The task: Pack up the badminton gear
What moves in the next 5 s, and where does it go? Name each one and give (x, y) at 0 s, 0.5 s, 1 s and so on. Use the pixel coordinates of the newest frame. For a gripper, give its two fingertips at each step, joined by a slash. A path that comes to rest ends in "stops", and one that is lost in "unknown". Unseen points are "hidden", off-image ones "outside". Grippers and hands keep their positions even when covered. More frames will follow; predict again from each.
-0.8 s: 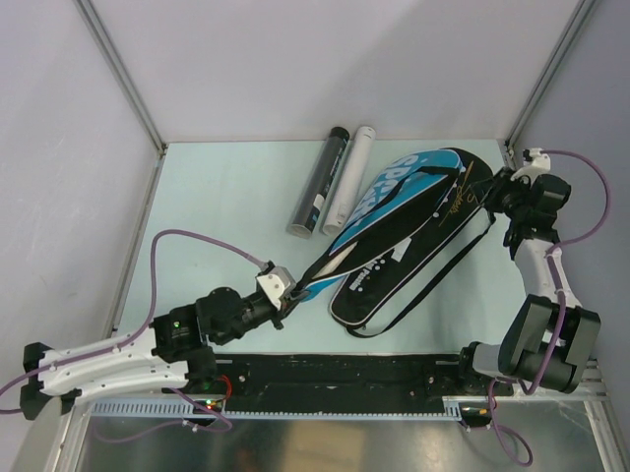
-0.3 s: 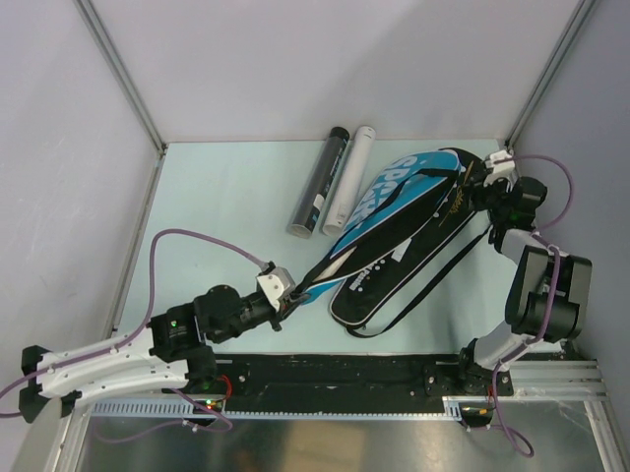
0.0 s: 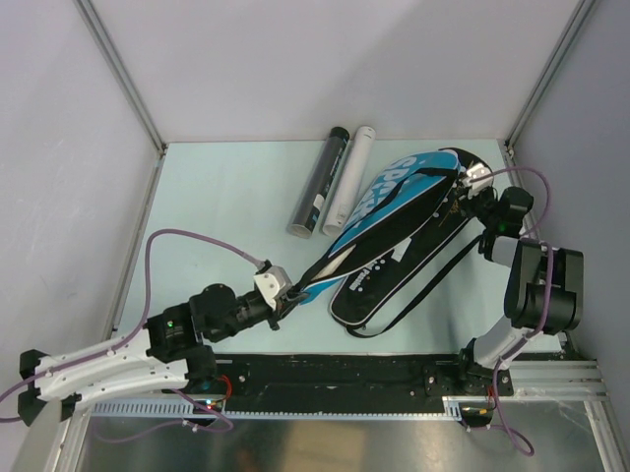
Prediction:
robot's left gripper: (309, 291)/(309, 291) (309, 291)/(309, 291) (309, 291)/(309, 291) (308, 288)/(308, 288) (311, 286)/(311, 286) (310, 284)/(310, 284) (310, 283)/(310, 283) (311, 282)/(311, 282) stops
robot's right gripper: (455, 190)/(466, 184) (452, 186)/(462, 180) (459, 180)/(459, 180) (452, 181)/(452, 181) (438, 192)/(438, 192) (455, 190)/(456, 190) (451, 188)/(463, 187) (451, 192)/(464, 185) (457, 175)/(457, 175) (446, 181)/(446, 181) (430, 190)/(430, 190)

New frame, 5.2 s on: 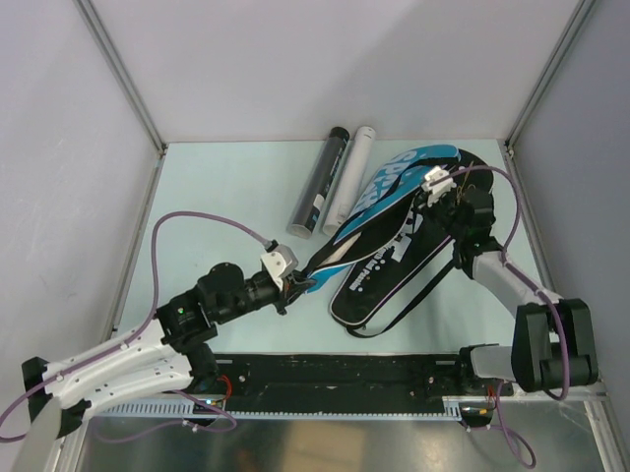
blue racket bag: (392, 200) (394, 197) (397, 194) (398, 193) (398, 191) (398, 192) (401, 191) (405, 198) (401, 208) stops
robot's left gripper: (315, 278)/(315, 278) (318, 276)/(318, 276) (324, 272)/(324, 272) (322, 270)/(322, 270) (323, 268)/(323, 268) (321, 271)/(321, 271) (324, 273)/(324, 273) (341, 278)/(346, 285) (332, 259)/(354, 288) (309, 222)/(340, 245) (280, 217)/(316, 231)
robot's right gripper: (414, 200)/(414, 200) (384, 237)/(384, 237) (357, 262)/(357, 262) (333, 272)/(333, 272) (331, 273)/(331, 273) (320, 279)/(320, 279) (323, 281)/(323, 280) (351, 286)/(379, 272) (402, 259)/(436, 260) (404, 261)/(437, 262) (407, 260)/(439, 262)

